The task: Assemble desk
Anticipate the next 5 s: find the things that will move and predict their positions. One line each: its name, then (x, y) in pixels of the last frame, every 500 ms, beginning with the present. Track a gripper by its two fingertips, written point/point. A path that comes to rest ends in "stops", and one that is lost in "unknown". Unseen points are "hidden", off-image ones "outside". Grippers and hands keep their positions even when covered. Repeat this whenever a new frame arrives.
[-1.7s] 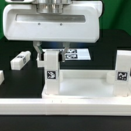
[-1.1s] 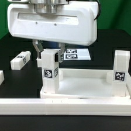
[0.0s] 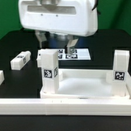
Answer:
white desk top: (85, 86) (85, 86) (85, 86) (85, 86) (85, 86) (85, 86) (85, 86) (85, 86) (84, 86) (83, 85) (82, 84)
gripper: (48, 48)/(68, 53) (56, 51)/(77, 55) (56, 51)/(77, 56) (66, 50)/(82, 55) (69, 51)/(82, 56) (76, 55)/(79, 62) (76, 60)/(75, 68) (72, 71)/(71, 81) (70, 73)/(69, 81) (71, 76)/(71, 77) (67, 73)/(67, 73)

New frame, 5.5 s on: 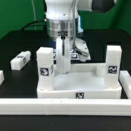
white desk top: (78, 80) (79, 78) (79, 76) (81, 75) (84, 74) (86, 73) (82, 71) (79, 71) (77, 70) (73, 70) (68, 72)
white desk leg: (46, 69) (56, 70) (68, 69) (82, 67) (96, 65) (107, 62) (109, 58) (111, 56) (110, 54) (104, 51) (98, 50)
white desk leg: (113, 67) (114, 61) (113, 55) (111, 50) (108, 47) (102, 44) (92, 43) (86, 42) hidden hidden hidden
gripper: (63, 70)/(63, 71) (61, 71)/(61, 71) (53, 71)/(54, 72) (53, 73)/(54, 73) (55, 74)/(57, 74) (58, 75)/(60, 75) (60, 77)/(62, 77) (62, 79)/(64, 78) (64, 80)/(65, 79) (70, 82)/(71, 81) (70, 83)/(70, 82)

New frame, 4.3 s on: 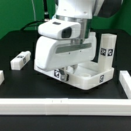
white desk top: (75, 70) (70, 71) (65, 72) (72, 75) (77, 78) (84, 82) (84, 85) stops
white desk leg: (107, 52) (101, 50) (94, 49) (100, 50) (104, 52) hidden hidden (113, 57) stops
white desk leg: hidden hidden (44, 47) (49, 49) (52, 51) (56, 54) (56, 56) stops
gripper: (65, 80)/(67, 79) (71, 83)/(72, 82) (73, 83)/(73, 83) (85, 88)/(85, 87) (90, 91)/(90, 90) (101, 94)/(100, 93) (103, 95)/(102, 88) (92, 80)/(93, 73) (89, 79)/(91, 72) (70, 75)/(86, 70) (64, 73)/(89, 71)

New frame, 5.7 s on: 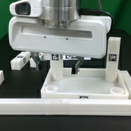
gripper: (43, 70)/(71, 73) (19, 64)/(42, 67) (13, 62)/(34, 66) (12, 60)/(28, 63) (13, 59)/(28, 61) (18, 57)/(32, 59) (22, 54)/(35, 56) (23, 55)/(38, 57) (26, 54)/(41, 56) (26, 56)/(40, 59) (28, 56)/(43, 59)

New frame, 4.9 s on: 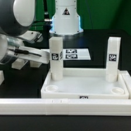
white desk leg: (21, 60) (22, 60) (21, 60) (20, 60) (18, 60) stops
white desk leg: (38, 58) (38, 58) (38, 58) (38, 58) (38, 58) (40, 58) (39, 57) (35, 54) (32, 51) (29, 49) (27, 48)
gripper: (27, 56)/(42, 59) (28, 57)/(43, 59) (28, 57)/(43, 59) (28, 57)/(43, 60) (30, 59)/(45, 62) (31, 60)/(43, 63) (33, 61)/(40, 62) (23, 51)/(30, 52) (24, 45)/(32, 45) (19, 41)/(28, 40) (18, 41)/(27, 40)

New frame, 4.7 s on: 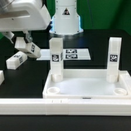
white desk leg: (28, 47) (27, 49) (23, 54) (41, 50) (66, 49) (89, 50) (103, 52) (113, 56) (123, 60) (126, 63) (126, 64)
gripper: (19, 42)/(28, 41) (17, 37)/(28, 37) (16, 38)/(27, 38) (31, 33)/(43, 32) (63, 30)/(76, 29) (73, 31)/(86, 30) (112, 34)/(126, 33) (121, 37)/outside (124, 41)/outside (123, 43)/outside (122, 43)/outside

